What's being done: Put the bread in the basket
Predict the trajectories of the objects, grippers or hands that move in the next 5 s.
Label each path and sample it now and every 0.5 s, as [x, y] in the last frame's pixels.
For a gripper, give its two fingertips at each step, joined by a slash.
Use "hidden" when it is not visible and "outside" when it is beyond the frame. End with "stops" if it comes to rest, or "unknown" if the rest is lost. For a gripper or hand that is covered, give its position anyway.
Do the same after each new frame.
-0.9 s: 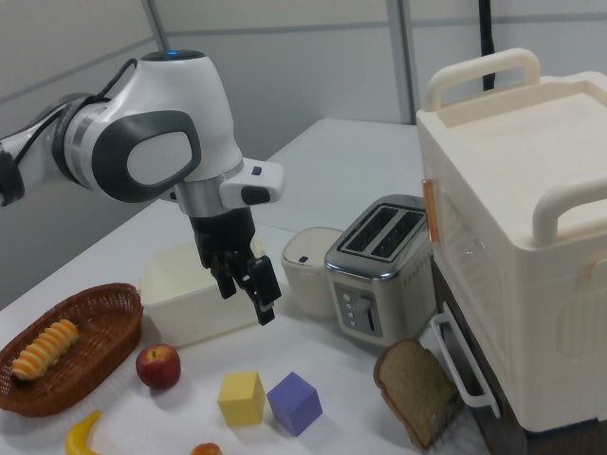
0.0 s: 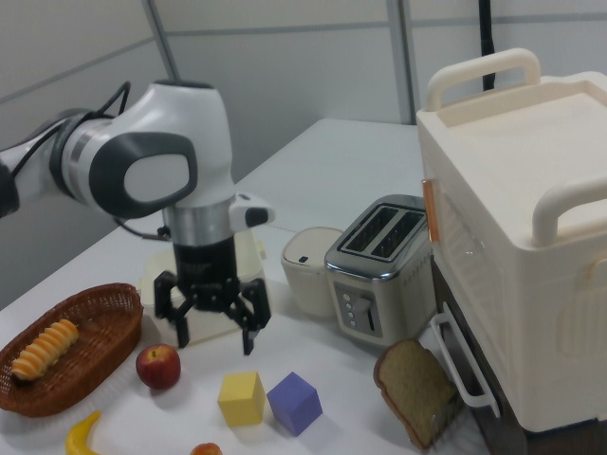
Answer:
orange glazed braided bread: [206, 453] [206, 453] [206, 453] [206, 453] [196, 431] [179, 391] [139, 361] [89, 337] [79, 344] [76, 357] [76, 359]
gripper: [246, 352]/[187, 346] [228, 419]/[168, 427] outside outside outside [206, 409]/[192, 410] [132, 340]/[125, 339] [98, 330]/[91, 327] [80, 343]/[64, 334] [92, 329]/[74, 320] [154, 303]/[130, 290]

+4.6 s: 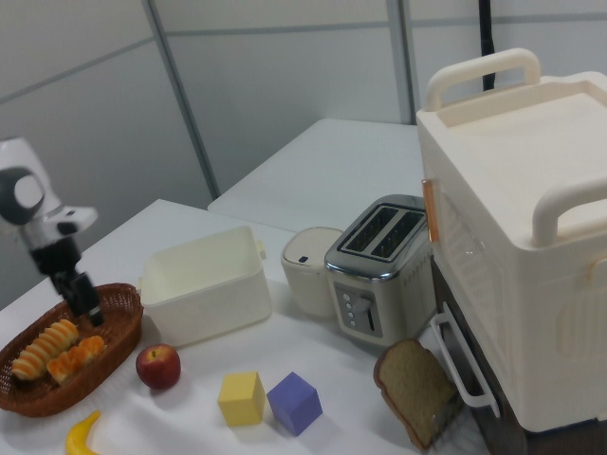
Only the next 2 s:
gripper: [100, 323]/[82, 314] [169, 304]/[144, 290] [261, 326]/[227, 304] [284, 326]/[244, 304] [280, 322]/[246, 298]

